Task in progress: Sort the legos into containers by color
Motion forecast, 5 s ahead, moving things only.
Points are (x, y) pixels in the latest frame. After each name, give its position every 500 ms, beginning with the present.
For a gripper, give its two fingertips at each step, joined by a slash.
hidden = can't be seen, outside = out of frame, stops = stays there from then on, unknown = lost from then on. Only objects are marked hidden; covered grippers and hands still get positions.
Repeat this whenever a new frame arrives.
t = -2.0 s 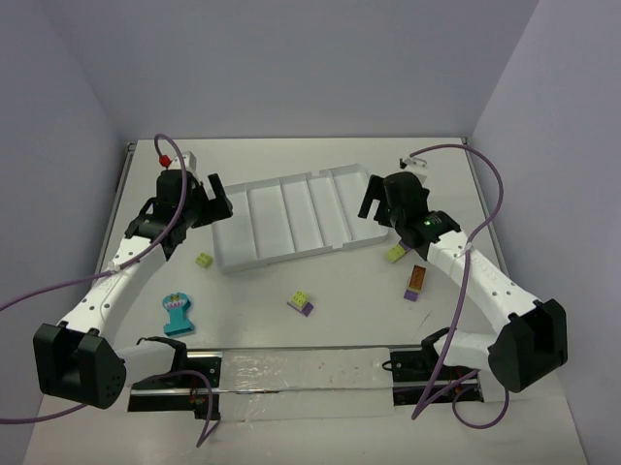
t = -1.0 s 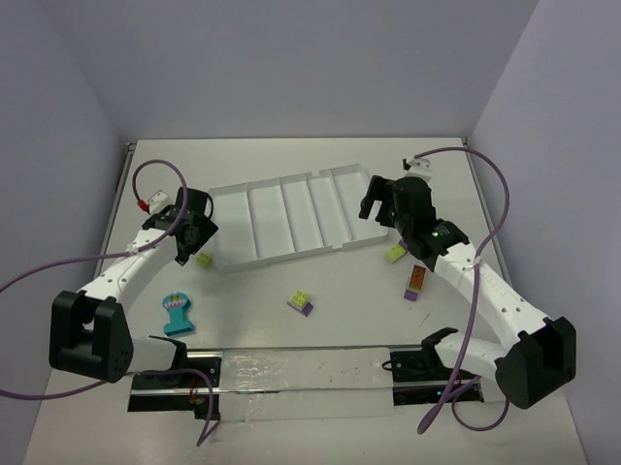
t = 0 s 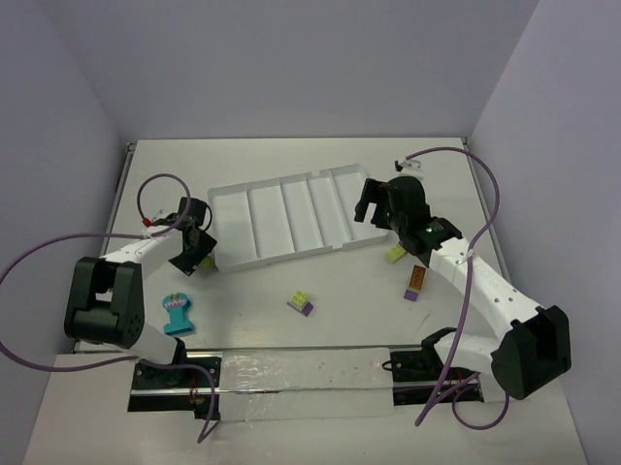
small lime square brick: (206, 262) (205, 264) hidden (233, 228) hidden (244, 222) (244, 222) (244, 222) (244, 222) hidden hidden
small lime square brick: (300, 298) (300, 298) (300, 298) (300, 298) (300, 298) (300, 298) hidden hidden hidden (295, 250) (292, 248)
purple curved brick: (302, 306) (302, 306) (302, 306) (302, 306) (302, 306) (302, 306) (302, 306) (302, 305) (304, 295) (306, 255) (304, 252)
tan square brick: (298, 303) (298, 303) (298, 303) (298, 303) (298, 303) (298, 303) hidden hidden hidden (300, 253) (298, 250)
robot's left gripper: (193, 269)/(207, 252) (194, 267)/(201, 259) (192, 218)/(200, 211) (217, 220)/(238, 208) (248, 219)/(278, 213) (280, 273)/(307, 284) (286, 288)/(307, 302) (294, 298)/(309, 308) (295, 286)/(303, 290) (289, 252)/(296, 252) (284, 248)/(291, 247)
robot's right gripper: (358, 207)/(389, 213) (355, 210)/(387, 215) (352, 212)/(383, 217) (351, 214)/(383, 218) (352, 212)/(384, 216) (357, 208)/(388, 215) (355, 208)/(387, 215) (354, 208)/(386, 215) (352, 209)/(383, 215) (323, 229)/(348, 212) (307, 250)/(323, 221)

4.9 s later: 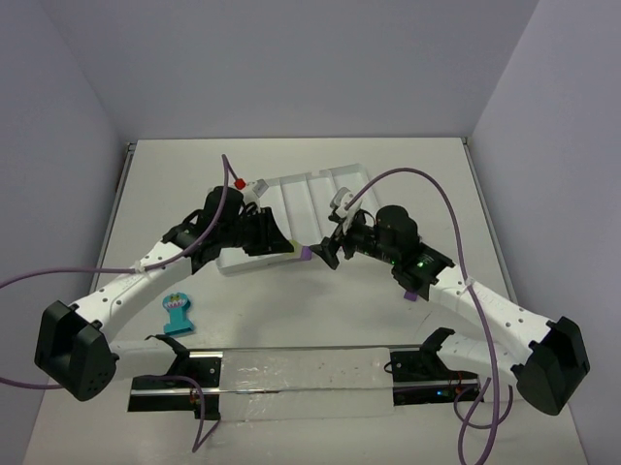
small lime square brick: (292, 249) (289, 244) (289, 242) (287, 241) (275, 231) (259, 219) (235, 214) (224, 223) (222, 225) (221, 226) hidden
purple curved brick: (304, 253) (303, 249) hidden hidden hidden hidden hidden hidden (310, 224) (303, 225) (296, 223)
tan square brick: (298, 251) (296, 246) hidden hidden (295, 246) (297, 245) (303, 238) (308, 231) hidden hidden hidden
robot's left gripper: (285, 248)/(292, 247) (284, 245)/(290, 244) (284, 243)/(290, 243) (283, 241)/(289, 241) (277, 236)/(283, 235) (254, 213)/(261, 210) (232, 213)/(240, 209) (219, 216)/(247, 205) (238, 210)/(263, 200) (259, 221)/(276, 214) (274, 225)/(279, 223)
robot's right gripper: (309, 246)/(327, 218) (295, 264)/(307, 235) (288, 254)/(299, 231) (288, 250)/(293, 238) (286, 247)/(292, 235) (297, 246)/(304, 235) (301, 240)/(310, 230) (308, 232)/(319, 223) (302, 221)/(313, 216) (297, 219)/(305, 218) (290, 215)/(296, 215)

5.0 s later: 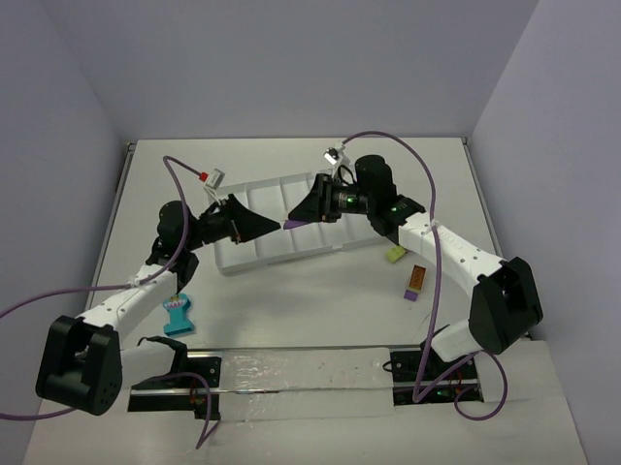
purple curved brick: (296, 223) (290, 214) (289, 214) (289, 214) (288, 214) (288, 214) (288, 215) (287, 214) (286, 214) (289, 212) (296, 201)
tan square brick: hidden (284, 205) hidden hidden hidden hidden hidden hidden hidden hidden (288, 191)
robot's left gripper: (274, 225)/(279, 223) (279, 223)/(279, 222) (286, 228)/(283, 223) (285, 226)/(283, 221) (285, 220)/(283, 217) (285, 219)/(283, 216) (285, 218)/(283, 216) (283, 219)/(282, 217) (284, 219)/(282, 217) (284, 220)/(282, 218) (279, 238)/(279, 238)
robot's right gripper: (290, 215)/(296, 215) (284, 205)/(289, 206) (283, 205)/(287, 206) (283, 205)/(287, 206) (282, 206)/(287, 207) (280, 207)/(285, 208) (280, 206)/(284, 207) (279, 206)/(284, 207) (276, 206)/(284, 208) (277, 207)/(281, 208) (285, 195)/(290, 198)

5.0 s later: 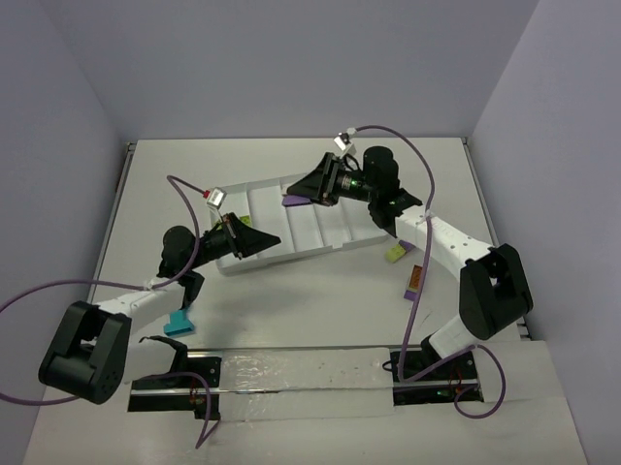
purple curved brick: (296, 201) (296, 193) (297, 200) (294, 205) (293, 205) (290, 206) (291, 214) (278, 202) (265, 190) (264, 201) (275, 220)
robot's left gripper: (279, 238)/(279, 238) (279, 228)/(282, 228) (286, 214)/(286, 212) (288, 205)/(286, 204) (288, 205)/(287, 205) (285, 207)/(284, 208) (283, 213)/(284, 214) (278, 222)/(280, 223) (256, 193)/(263, 190) (256, 206)/(265, 202) (250, 219)/(277, 211)
robot's right gripper: (287, 190)/(292, 194) (289, 182)/(293, 186) (288, 190)/(292, 193) (282, 196)/(286, 199) (281, 196)/(284, 198) (279, 197)/(282, 198) (280, 193)/(286, 194) (291, 182)/(300, 184) (340, 177)/(351, 179) (313, 203)/(324, 202) (300, 196)/(311, 196)

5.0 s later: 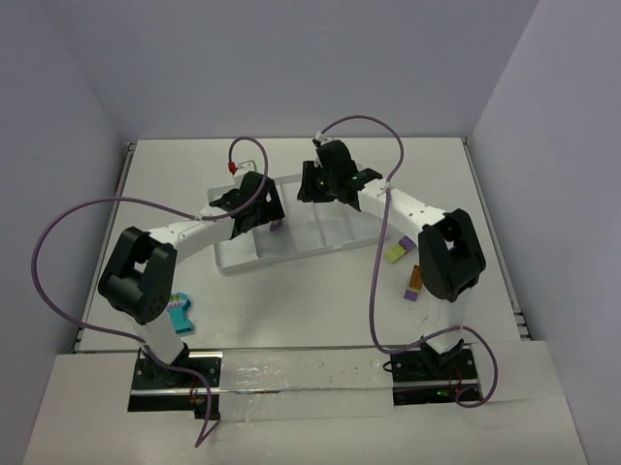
purple oval printed brick: (408, 241) (408, 241) (408, 241) (408, 241) (408, 241) (408, 237) (400, 209) (360, 192) (331, 199) (325, 190) (319, 191)
lime curved brick: (395, 254) (395, 254) (395, 254) (395, 254) (395, 254) (397, 253) (393, 229) (359, 217) (334, 224) (326, 216) (321, 218)
brown flat plate: hidden hidden hidden hidden hidden hidden hidden (346, 201) (321, 210) (315, 201) (311, 202)
robot's left gripper: (250, 219)/(277, 211) (231, 193)/(261, 180) (220, 195)/(250, 180) (226, 199)/(256, 185) (228, 205)/(257, 192) (229, 203)/(258, 191) (235, 200)/(266, 193) (288, 197)/(305, 201) (310, 207)/(318, 211) (316, 213)/(322, 215) (320, 213)/(321, 214)
robot's right gripper: (299, 197)/(310, 197) (290, 202)/(312, 201) (358, 185)/(379, 189) (408, 215)/(430, 228) (408, 226)/(425, 238) (405, 237)/(417, 245) (401, 214)/(412, 221) (351, 188)/(357, 187) (327, 195)/(328, 194) (321, 187)/(322, 187) (315, 188)/(316, 189)

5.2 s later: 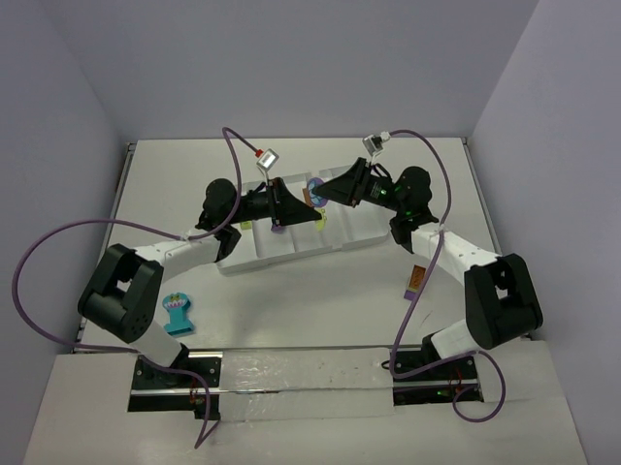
purple oval printed brick: (316, 192) (326, 189) (337, 187) (311, 206) (275, 211) (266, 215) stops
lime curved brick: (319, 219) (310, 224) (294, 214) (277, 208) (256, 198) (255, 198) (255, 201) (262, 217) (264, 221) stops
brown flat plate: (309, 202) (300, 209) (281, 200) (263, 194) (240, 185) (239, 186) (242, 187) (252, 202) (255, 206) stops
robot's left gripper: (320, 213)/(321, 214) (311, 221)/(312, 220) (293, 208)/(295, 208) (278, 206)/(283, 205) (252, 192)/(256, 190) (247, 194)/(252, 191) (251, 197)/(256, 194) (262, 216)/(266, 215) stops
robot's right gripper: (312, 188)/(313, 189) (322, 186)/(323, 187) (343, 177)/(352, 179) (304, 211)/(314, 210) (268, 208)/(278, 207) (259, 205)/(277, 204) (290, 191)/(306, 186) (281, 185)/(294, 179) (264, 194)/(278, 189) (248, 194)/(264, 191) (249, 198)/(257, 196)

